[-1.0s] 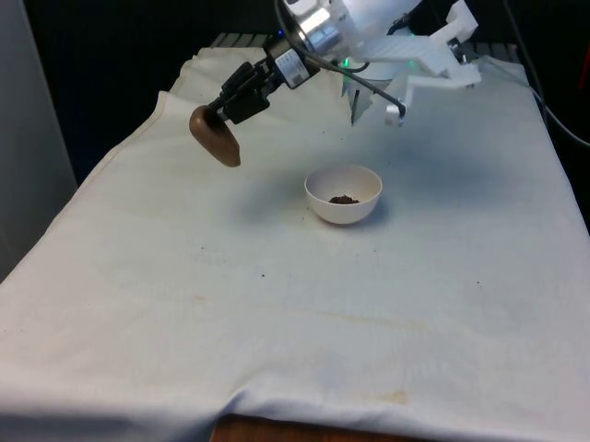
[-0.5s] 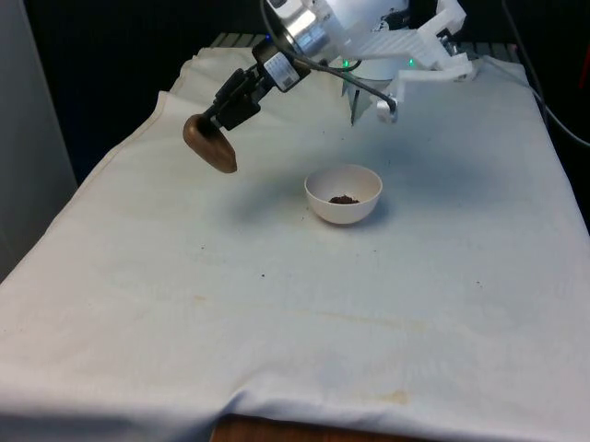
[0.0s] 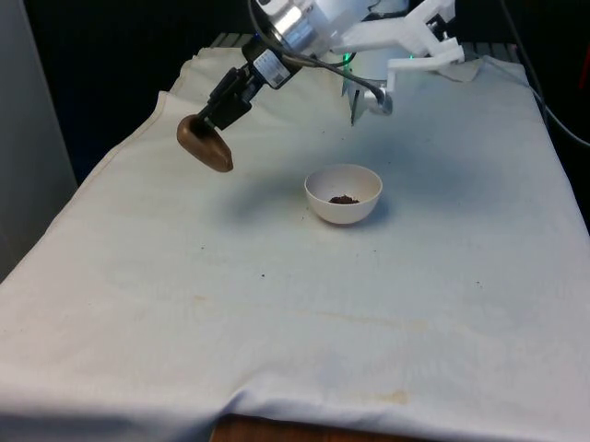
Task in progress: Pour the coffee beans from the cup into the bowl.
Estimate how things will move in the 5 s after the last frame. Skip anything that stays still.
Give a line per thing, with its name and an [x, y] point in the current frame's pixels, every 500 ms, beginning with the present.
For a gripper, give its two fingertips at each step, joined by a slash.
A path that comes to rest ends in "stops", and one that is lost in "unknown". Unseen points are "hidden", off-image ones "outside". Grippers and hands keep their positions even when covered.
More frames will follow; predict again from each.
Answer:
brown wooden cup: [204, 144] [207, 144] [216, 147] [224, 152] [231, 155] [237, 158] [236, 161] [243, 165] [250, 166] [255, 168] [260, 169]
black robot gripper: [198, 130]/[193, 123] [201, 132]/[197, 124] [210, 137]/[208, 129] [219, 143]/[218, 135] [226, 146]/[226, 139] [233, 149]/[233, 143] [231, 152]/[232, 146] [239, 155]/[240, 149] [246, 157]/[245, 151] [250, 159]/[248, 152] [254, 161]/[251, 154]

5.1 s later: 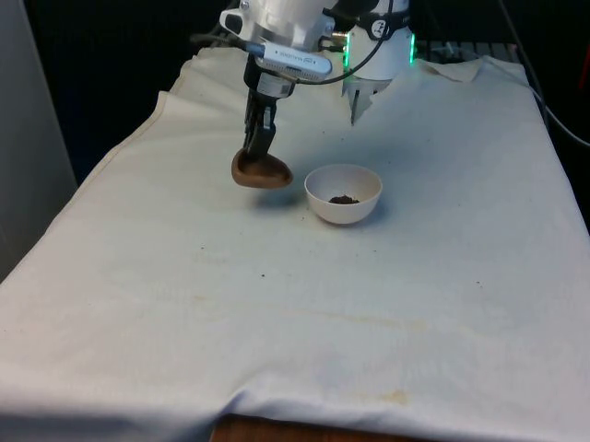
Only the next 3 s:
brown wooden cup: [261, 169] [265, 171] [262, 176] [247, 180] [242, 183] [235, 186] [235, 186]
black robot gripper: [254, 161]/[252, 155] [259, 164]/[255, 157] [254, 169]/[250, 162] [239, 172]/[235, 166] [236, 175]/[232, 165] [237, 179]/[230, 159] [235, 155]/[228, 132]

